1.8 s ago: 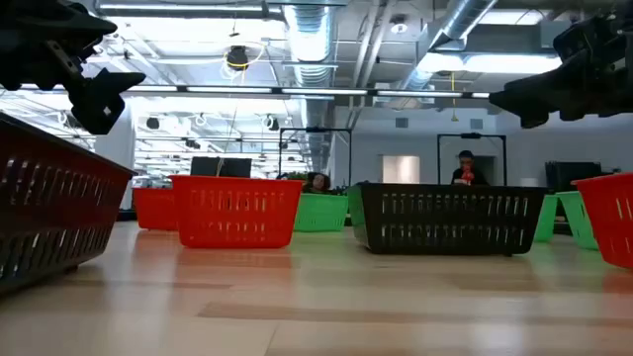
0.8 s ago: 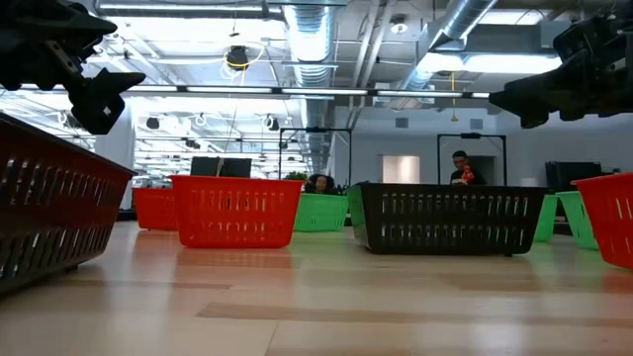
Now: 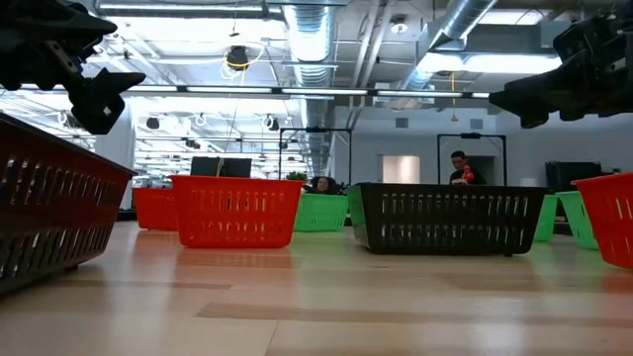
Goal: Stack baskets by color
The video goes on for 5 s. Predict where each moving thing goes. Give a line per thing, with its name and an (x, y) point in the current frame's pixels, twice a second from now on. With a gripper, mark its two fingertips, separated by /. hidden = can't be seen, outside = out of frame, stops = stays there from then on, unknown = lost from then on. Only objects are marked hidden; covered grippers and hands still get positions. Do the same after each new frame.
robot's left gripper: (143, 75)/(116, 31) (158, 88)/(147, 50) (159, 87)/(152, 45) (162, 90)/(161, 49) (160, 98)/(162, 62) (148, 18)/outside (157, 1)/outside (150, 16)/outside (146, 41)/(167, 18) stops
robot's right gripper: (503, 94)/(488, 104) (495, 99)/(484, 108) (494, 89)/(484, 106) (490, 83)/(485, 112) (489, 80)/(486, 111) outside/(507, 7) (492, 40)/(504, 60) (516, 132)/(544, 137) (551, 163)/(582, 157) (549, 218)/(582, 215) (556, 229)/(558, 229)

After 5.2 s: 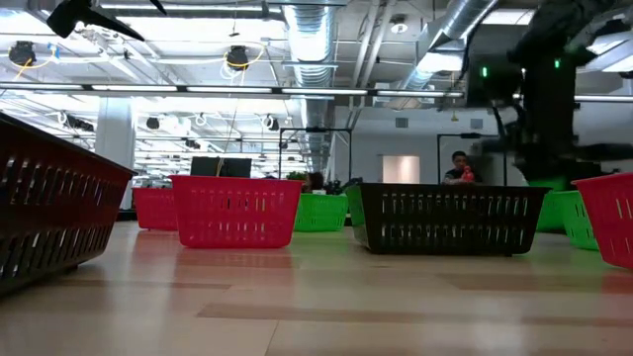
green plastic basket: (532, 206) (401, 78) (313, 124) (311, 164) (301, 158) (306, 175) (311, 185) (318, 195) (320, 197) (316, 203) (316, 205)
robot's right gripper: (540, 211)/(540, 211) (415, 99)/(415, 99) (331, 140)/(331, 140) (329, 171)/(329, 171) (318, 167)/(318, 167) (325, 184)/(325, 184) (335, 199)/(337, 199) (341, 202)/(345, 203) (331, 182)/(342, 187) (346, 180)/(357, 181) (340, 183)/(350, 184)

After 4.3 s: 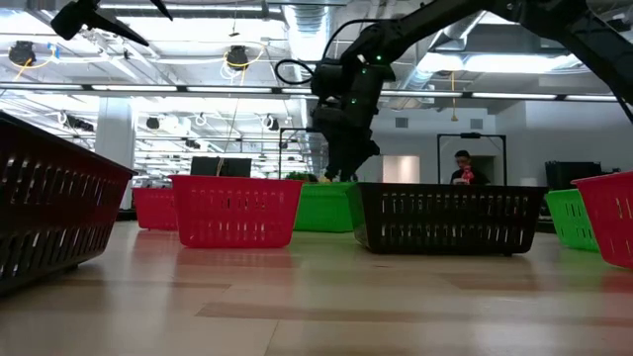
red plastic basket: (166, 209) (166, 209) (166, 209) (166, 209) (166, 209) (166, 209) (166, 209) (166, 209) (172, 209) (199, 209) hidden
robot's left gripper: (151, 46)/(173, 23) (151, 46)/(173, 24) (151, 46)/(173, 24) (151, 46)/(173, 23) (151, 46)/(173, 23) (151, 46)/(173, 23) (150, 72)/(176, 50) (124, 155)/(159, 146) (142, 189)/(176, 180) (182, 207)/(211, 199) (214, 201)/(238, 187)
robot's right gripper: (332, 175)/(344, 181) (341, 181)/(351, 182) (340, 194)/(349, 195) (351, 205)/(357, 206) (345, 203)/(347, 203) (322, 194)/(334, 199) (329, 141)/(347, 149) (359, 70)/(373, 79) (370, 40)/(383, 50) (372, 42)/(385, 51) (377, 55)/(390, 61)

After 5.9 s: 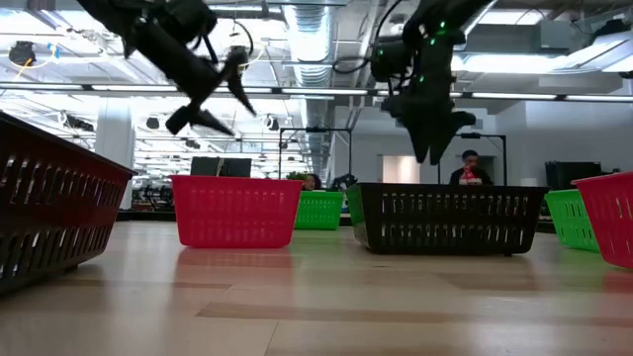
black plastic basket: (447, 219) (447, 219) (445, 200) (449, 194) (465, 208) (481, 222) (459, 194) (437, 167) (421, 164) (418, 196) (421, 212)
robot's left gripper: (235, 135)/(254, 116) (231, 93)/(247, 68) (222, 102)/(240, 78) (222, 102)/(240, 78) (222, 102)/(240, 79) (217, 107)/(235, 85) stops
robot's right gripper: (420, 162)/(434, 164) (447, 147)/(436, 159) (441, 212)/(429, 218) (443, 173)/(434, 183) (455, 168)/(438, 184) (446, 192)/(432, 207) (436, 203)/(436, 204) (414, 118)/(415, 119) (435, 161)/(437, 162) (434, 178)/(441, 180) (422, 145)/(438, 153)

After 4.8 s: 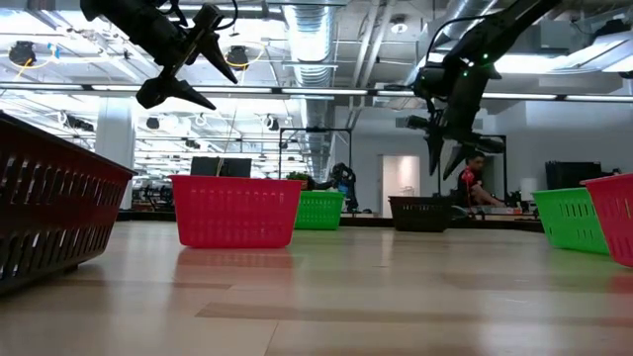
green plastic basket: (310, 209) (310, 209) (310, 209) (310, 209) (310, 209) (310, 209) (310, 209) (310, 209) (315, 209) (325, 210) (328, 211)
green plastic basket: (310, 212) (310, 212) (310, 212) (310, 212) (310, 212) (310, 212) (310, 212) (310, 212) (315, 212) (325, 213) (328, 214)
green plastic basket: (590, 221) (590, 221) (590, 221) (590, 221) (587, 221) (510, 198) (383, 142) (319, 146) (318, 167) (326, 179) (327, 186)
robot's right gripper: (428, 174)/(442, 178) (472, 120)/(489, 128) (601, 162)/(592, 171) (602, 194)/(586, 195) (603, 219)/(595, 218) (529, 191)/(529, 191) (386, 137)/(386, 137) (327, 143)/(327, 144) (335, 173)/(336, 174) (343, 176)/(344, 177) (342, 176)/(349, 179)

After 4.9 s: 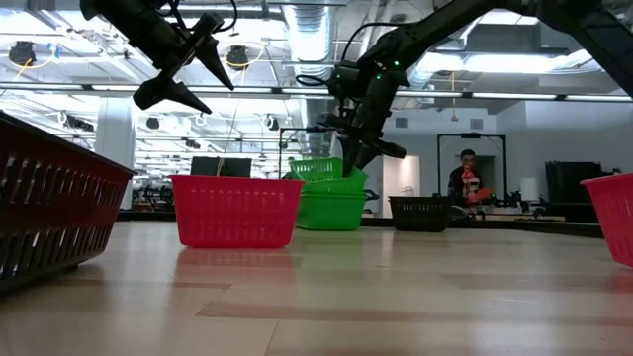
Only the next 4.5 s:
green plastic basket: (326, 181) (329, 205) stops
red plastic basket: (627, 220) (627, 220) (627, 220) (627, 220) (627, 220) (625, 220) (596, 202) (492, 107) (323, 91) (252, 106)
robot's left gripper: (212, 112)/(232, 91) (212, 112)/(232, 91) (213, 111)/(232, 90) (213, 111)/(233, 89) (214, 110)/(233, 88) (214, 110)/(233, 88) (214, 110)/(233, 88) (209, 106)/(227, 84) (192, 88)/(209, 66) (186, 93)/(204, 73)
robot's right gripper: (342, 176)/(348, 179) (342, 155)/(358, 163) (452, 73)/(466, 80) outside outside outside outside (520, 118)/(520, 118) (343, 106)/(343, 106) (274, 118)/(274, 119)

